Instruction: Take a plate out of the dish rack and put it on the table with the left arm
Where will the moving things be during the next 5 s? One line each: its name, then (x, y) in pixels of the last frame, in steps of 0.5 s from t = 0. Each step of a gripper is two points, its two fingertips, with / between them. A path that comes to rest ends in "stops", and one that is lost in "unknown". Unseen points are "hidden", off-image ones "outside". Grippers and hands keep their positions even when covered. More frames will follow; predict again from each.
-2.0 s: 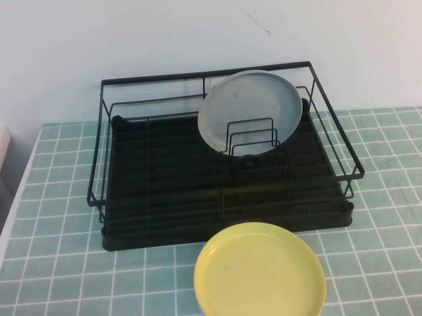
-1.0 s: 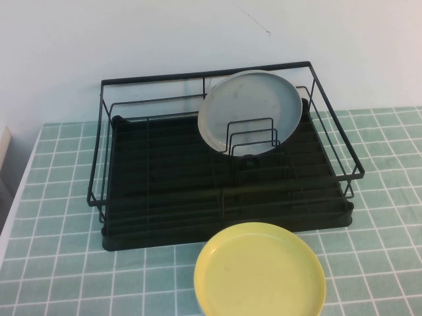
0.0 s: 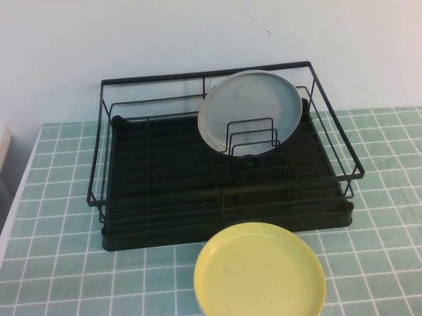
grey plate: (250, 113) (250, 113) (250, 113) (250, 113) (250, 113) (250, 113) (250, 113) (250, 113) (251, 115) (258, 76) (270, 12)
robot's left gripper: outside outside outside outside outside (132, 33)/(132, 33) (196, 81)/(196, 81) (217, 51)/(226, 60) (219, 86)/(241, 99) (223, 88)/(228, 91) outside

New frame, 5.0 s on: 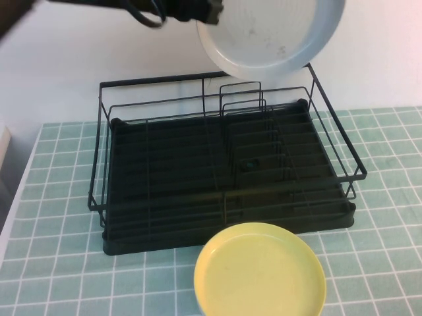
grey plate: (270, 12) (287, 137) (273, 235) (257, 249) (255, 262) (260, 273) stops
robot's left gripper: outside (220, 115)/(224, 116) (211, 247)/(216, 246) (202, 249)/(207, 248) (204, 270)/(209, 269) (201, 268)/(234, 259) (168, 157)/(194, 154) (83, 220)/(83, 221) (98, 302)/(98, 303) outside (51, 309)/(51, 309)

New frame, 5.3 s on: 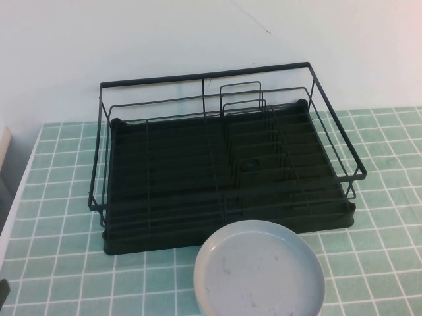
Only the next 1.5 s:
robot's left gripper: (2, 283)/(2, 283) outside outside outside

